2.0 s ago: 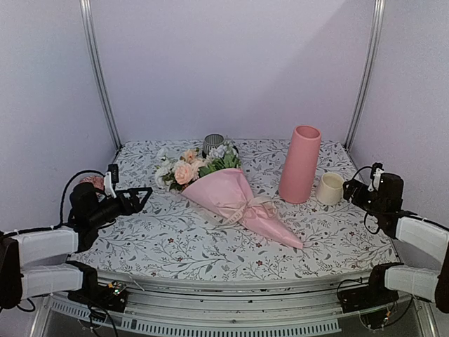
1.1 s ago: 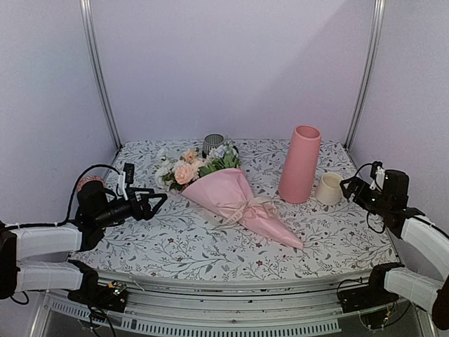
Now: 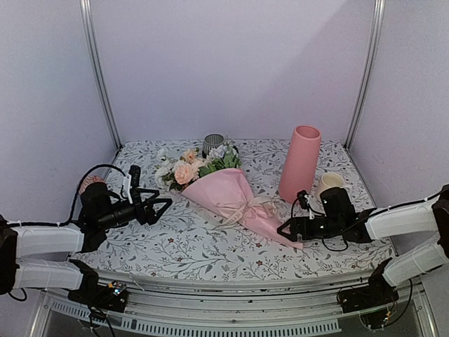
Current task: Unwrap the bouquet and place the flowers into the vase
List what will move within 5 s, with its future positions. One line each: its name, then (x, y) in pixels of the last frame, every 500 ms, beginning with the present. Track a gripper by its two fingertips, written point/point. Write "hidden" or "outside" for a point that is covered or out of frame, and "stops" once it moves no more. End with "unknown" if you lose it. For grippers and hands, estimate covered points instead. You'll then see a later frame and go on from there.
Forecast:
flower bouquet in pink paper: (221, 192) (213, 195) (213, 195) (213, 195) (213, 195) (213, 195) (211, 197) (207, 199) stops
cream ribbon: (240, 210) (228, 216) (228, 216) (228, 216) (228, 216) (228, 216) (222, 219) (216, 222) (211, 224) stops
robot's left gripper: (159, 193)/(172, 202) (163, 194)/(175, 205) (172, 199)/(184, 210) (202, 213)/(211, 225) (209, 219)/(218, 228) (212, 222)/(212, 222) (196, 208)/(196, 208) (191, 204)/(191, 204) stops
robot's right gripper: (278, 230)/(296, 229) (248, 246)/(265, 239) (266, 219)/(286, 211) (270, 209)/(288, 198) (269, 207)/(287, 194) (270, 208)/(287, 196) (256, 240)/(275, 227) (245, 252)/(268, 240) (234, 254)/(259, 238) (241, 234)/(256, 228) (236, 238)/(249, 233)

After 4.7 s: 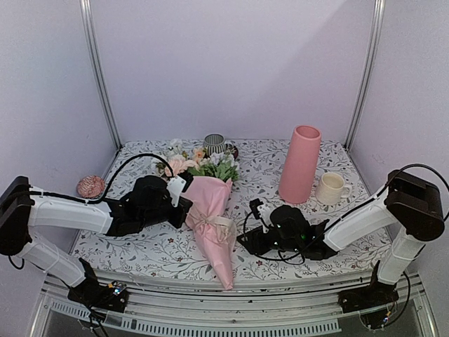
cream ribbon: (211, 224) (211, 224) (211, 224) (212, 222) (213, 219) (214, 216) (214, 218) (214, 218) (213, 218) (213, 216) (213, 213)
robot's left gripper: (191, 204)/(191, 204) (191, 204)/(191, 204) (191, 204)/(192, 204) (192, 205)/(192, 205) (191, 204)/(191, 204) (185, 202)/(185, 202) (183, 200)/(183, 200) (179, 197)/(179, 197) (176, 195)/(176, 195) (170, 193)/(170, 193) (164, 189)/(164, 189)
robot's right gripper: (238, 238)/(251, 232) (234, 235)/(247, 230) (232, 236)/(241, 234) (232, 234)/(233, 234) (242, 218)/(243, 218) (253, 207)/(253, 207) (260, 210)/(261, 210) (262, 209)/(263, 209) (264, 210)/(265, 210) (268, 207)/(269, 207) (275, 198)/(276, 198)

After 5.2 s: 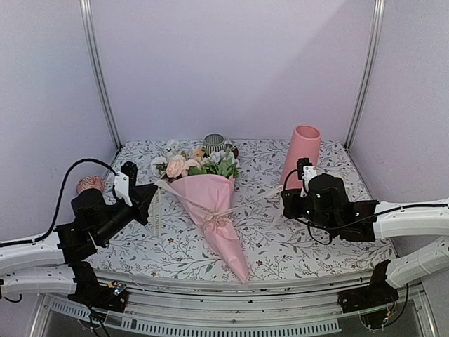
cream ribbon: (213, 211) (214, 210) (216, 213) (216, 215) (213, 218) (213, 221) (203, 226) (194, 229) stops
robot's left gripper: (157, 186)/(157, 186) (142, 182)/(142, 182) (134, 180)/(135, 180) (119, 179)/(119, 179) (82, 195)/(104, 184) (68, 200)/(91, 182) (82, 173)/(108, 160) (141, 203)/(158, 198) (159, 213)/(173, 208) (168, 211)/(181, 205) (170, 210)/(182, 204)
robot's right gripper: (283, 192)/(284, 192) (298, 188)/(299, 188) (310, 186)/(310, 187) (318, 190)/(320, 191) (327, 197)/(347, 211) (321, 189)/(343, 200) (275, 203)/(297, 201) (255, 225)/(275, 219) (236, 240)/(254, 232) (225, 242)/(242, 235) (210, 259)/(226, 251)

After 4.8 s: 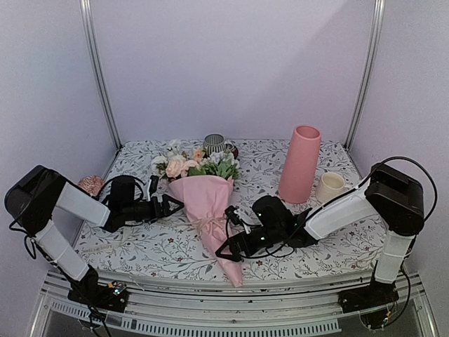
robot's left gripper: (171, 211)/(183, 205) (161, 208)/(175, 202) (167, 214)/(180, 208) (176, 205)/(186, 198) (185, 196)/(194, 189) (193, 199)/(202, 195) (178, 213)/(190, 209) (172, 199)/(186, 202) (176, 213)/(184, 219) (188, 227)/(195, 233) (187, 227)/(195, 232)
robot's right gripper: (217, 255)/(232, 246) (213, 257)/(231, 248) (230, 237)/(250, 233) (230, 238)/(250, 234) (213, 249)/(230, 244) (207, 259)/(223, 251) (212, 256)/(230, 242) (225, 234)/(244, 216) (216, 220)/(224, 211) (212, 229)/(218, 222) (206, 228)/(211, 223)

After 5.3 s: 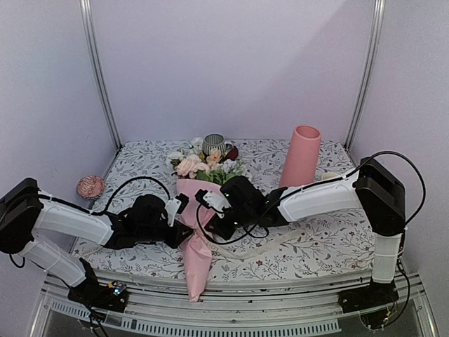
robot's left gripper: (188, 229)/(192, 232) (186, 226)/(186, 226) (185, 224)/(185, 224) (183, 224)/(183, 224) (178, 227)/(178, 227) (176, 228)/(177, 229) (168, 220)/(181, 225) (162, 212)/(183, 221) (170, 219)/(186, 232) (176, 228)/(191, 239) (166, 231)/(182, 237)
robot's right gripper: (206, 229)/(210, 224) (204, 229)/(208, 223) (200, 227)/(204, 221) (201, 229)/(204, 226) (220, 231)/(221, 230) (233, 240)/(235, 237) (234, 226)/(240, 220) (230, 214)/(251, 196) (208, 219)/(224, 201) (206, 228)/(221, 212) (207, 230)/(224, 213)

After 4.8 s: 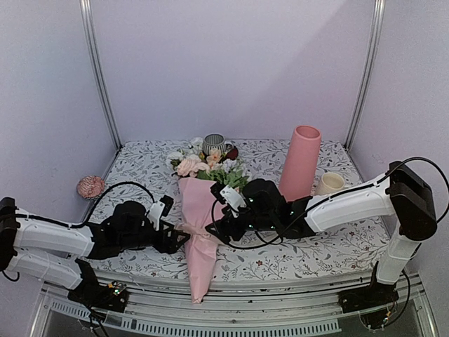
cream ribbon: (199, 233) (199, 233) (199, 233) (200, 232) (200, 232) (200, 232) (200, 232) (202, 231) (206, 229) stops
robot's left gripper: (174, 227)/(189, 236) (161, 235)/(177, 238) (168, 247)/(184, 250) (176, 248)/(191, 252) (171, 233)/(181, 236) (175, 233)/(184, 237) (175, 232)/(184, 237) stops
robot's right gripper: (207, 229)/(223, 212) (207, 229)/(225, 213) (208, 230)/(226, 214) (211, 235)/(228, 218) (214, 234)/(221, 224) (206, 234)/(212, 226) (208, 232)/(213, 226) (209, 235)/(213, 229) (222, 212)/(223, 212) (248, 223)/(257, 218) (225, 221)/(234, 212)

